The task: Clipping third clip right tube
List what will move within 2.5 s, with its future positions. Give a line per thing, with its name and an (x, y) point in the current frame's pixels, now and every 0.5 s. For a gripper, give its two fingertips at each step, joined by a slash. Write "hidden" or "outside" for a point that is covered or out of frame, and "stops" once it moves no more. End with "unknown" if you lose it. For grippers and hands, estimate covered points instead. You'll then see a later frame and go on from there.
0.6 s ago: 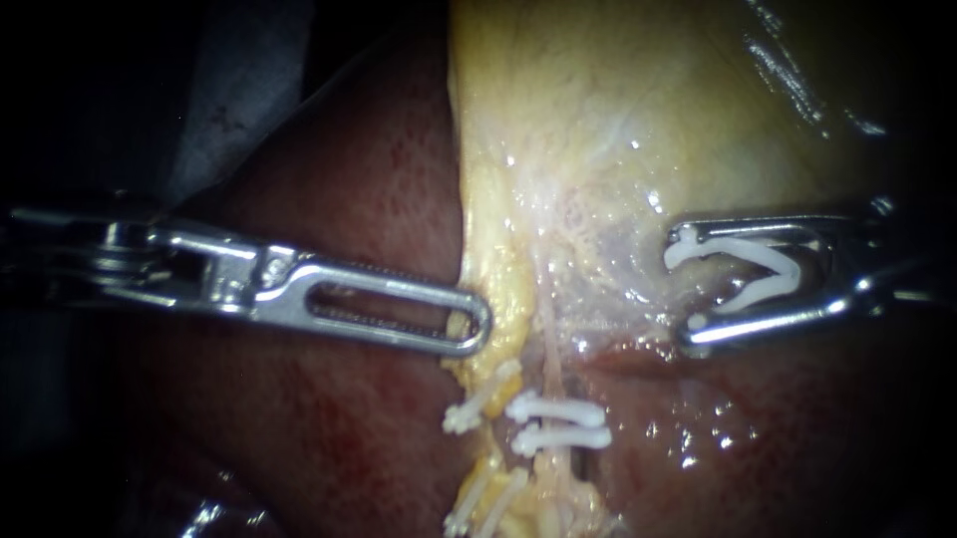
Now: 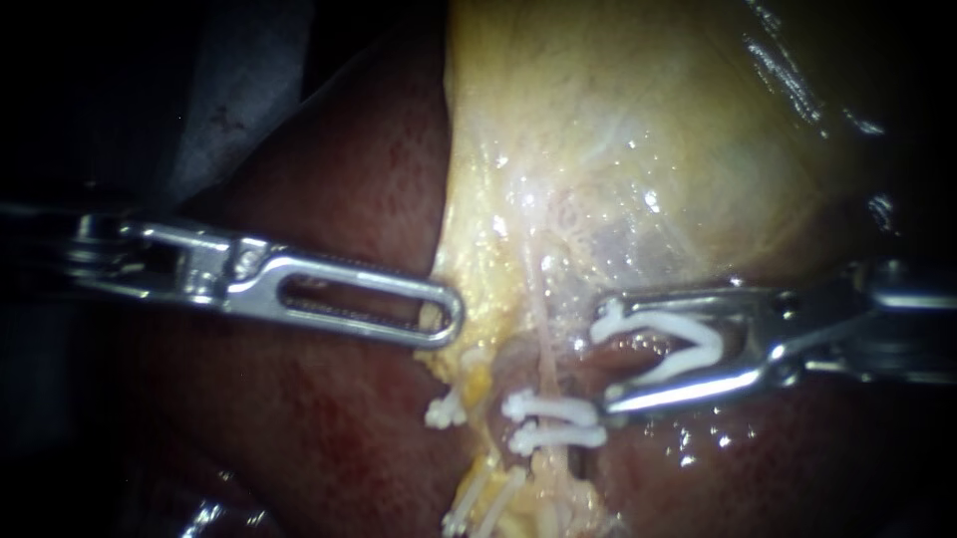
white surgical clip: (658, 351) (585, 393) (567, 383) (537, 372) (529, 354) (529, 348)
yellowish gallbladder: (637, 170) (616, 172) stops
left gripper: (461, 318)/(453, 311) (407, 308)/(398, 303) (422, 326)/(413, 320) (419, 323)/(410, 317) (406, 311)/(397, 305) (404, 311)/(395, 305)
right gripper: (598, 303)/(603, 407) (535, 353)/(526, 442) (519, 341)/(508, 423) (487, 339)/(475, 415) (478, 326)/(468, 394) (477, 321)/(467, 384)

